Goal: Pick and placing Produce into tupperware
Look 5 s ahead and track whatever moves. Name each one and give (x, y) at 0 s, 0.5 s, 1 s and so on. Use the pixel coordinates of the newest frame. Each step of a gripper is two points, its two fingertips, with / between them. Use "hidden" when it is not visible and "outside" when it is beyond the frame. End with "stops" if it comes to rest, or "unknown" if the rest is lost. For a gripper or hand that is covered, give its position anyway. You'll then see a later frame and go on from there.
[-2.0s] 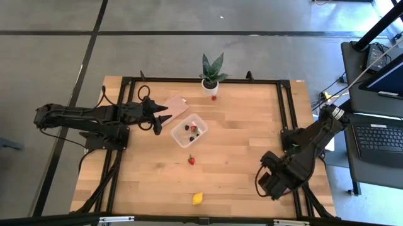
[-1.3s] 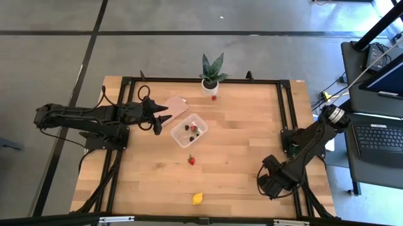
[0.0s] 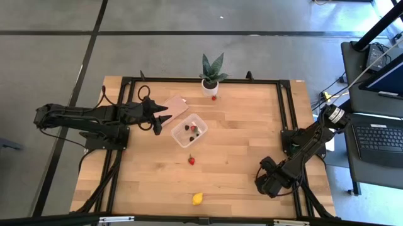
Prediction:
red apple: hidden (232, 149) (208, 113) (202, 118) (197, 123) (193, 127) (193, 127) (194, 126) (194, 124) (191, 127) (185, 134)
robot's right gripper: (266, 180)/(272, 176) (227, 153)/(232, 148) (203, 120)/(206, 113) (189, 131)/(193, 125) (190, 133)/(194, 127) (190, 133)/(194, 127) (190, 133)/(194, 127) (190, 132)/(194, 126) (190, 129)/(195, 124) (190, 130)/(195, 124) (190, 130)/(197, 121)

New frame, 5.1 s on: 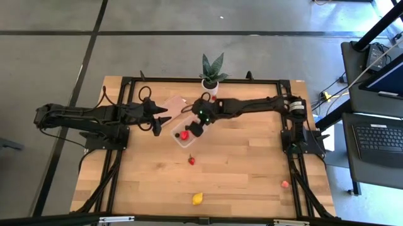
small red berry: (214, 98) hidden hidden hidden (214, 98) hidden (214, 98) hidden hidden hidden (200, 107)
robot's right gripper: (190, 127)/(197, 118) (201, 109)/(208, 96) (217, 105)/(222, 93) (216, 103)/(224, 94) (210, 100)/(219, 92) (210, 99)/(220, 92) (211, 103)/(220, 96) (211, 106)/(218, 100) (213, 104)/(216, 102) (213, 105)/(213, 104) (200, 106)/(200, 106)

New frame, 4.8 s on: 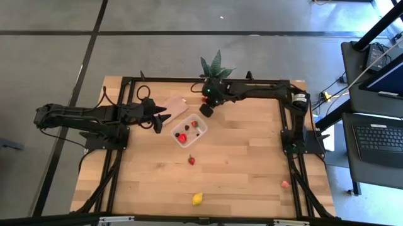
small red berry: (204, 100) (193, 119) hidden hidden hidden hidden (194, 131) stops
robot's left gripper: (167, 109)/(171, 115) (167, 110)/(171, 115) (166, 110)/(170, 116) (166, 110)/(170, 116) (166, 110)/(170, 116) (166, 110)/(170, 116) (167, 109)/(171, 115) (177, 115)/(179, 124) (195, 132)/(196, 142) (191, 151)/(189, 159) (192, 155)/(190, 163)
robot's right gripper: (206, 103)/(206, 103) (197, 119)/(197, 119) (196, 126)/(196, 126) (197, 130)/(197, 130) (197, 131)/(197, 129) (196, 126)/(198, 116) (215, 119)/(217, 106) (233, 118)/(238, 108) (236, 120)/(241, 110) stops

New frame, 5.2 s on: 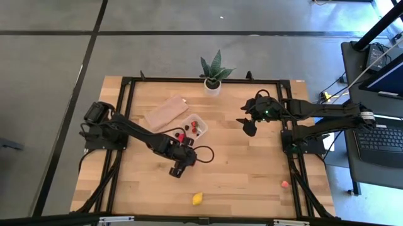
strawberry with green stem: (191, 160) hidden hidden hidden hidden hidden hidden hidden hidden hidden (196, 139)
robot's left gripper: (192, 157)/(189, 164) (194, 158)/(192, 165) (194, 157)/(191, 165) (193, 154)/(190, 166) (193, 155)/(190, 167) (194, 155)/(191, 167) (194, 156)/(191, 168) (193, 157)/(191, 166) (194, 159)/(192, 165) (195, 159)/(195, 165) (196, 127)/(198, 133)

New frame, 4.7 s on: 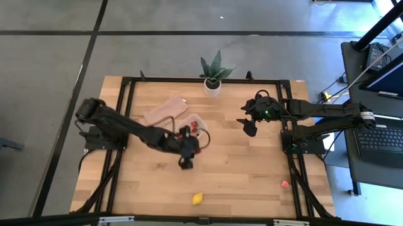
strawberry with green stem: (198, 150) (194, 129) hidden hidden hidden (193, 134) stops
robot's left gripper: (198, 147)/(199, 152) (191, 125)/(194, 130) (190, 129)/(193, 134) (190, 130)/(194, 137) (198, 141)/(201, 152) (214, 158)/(211, 175) (203, 172)/(200, 190) (200, 188)/(200, 205) (198, 190)/(201, 206) (192, 184)/(200, 195) (194, 190)/(203, 202)

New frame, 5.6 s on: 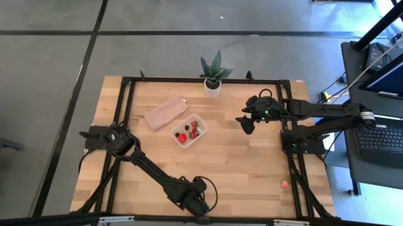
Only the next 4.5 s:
robot's left gripper: (193, 191)/(202, 202) (191, 193)/(199, 204) (193, 191)/(199, 202) (193, 192)/(198, 203) (193, 193)/(197, 201) (192, 183)/(196, 191) (186, 129)/(192, 137) (195, 112)/(200, 118) (190, 124)/(194, 130) (190, 123)/(195, 130)

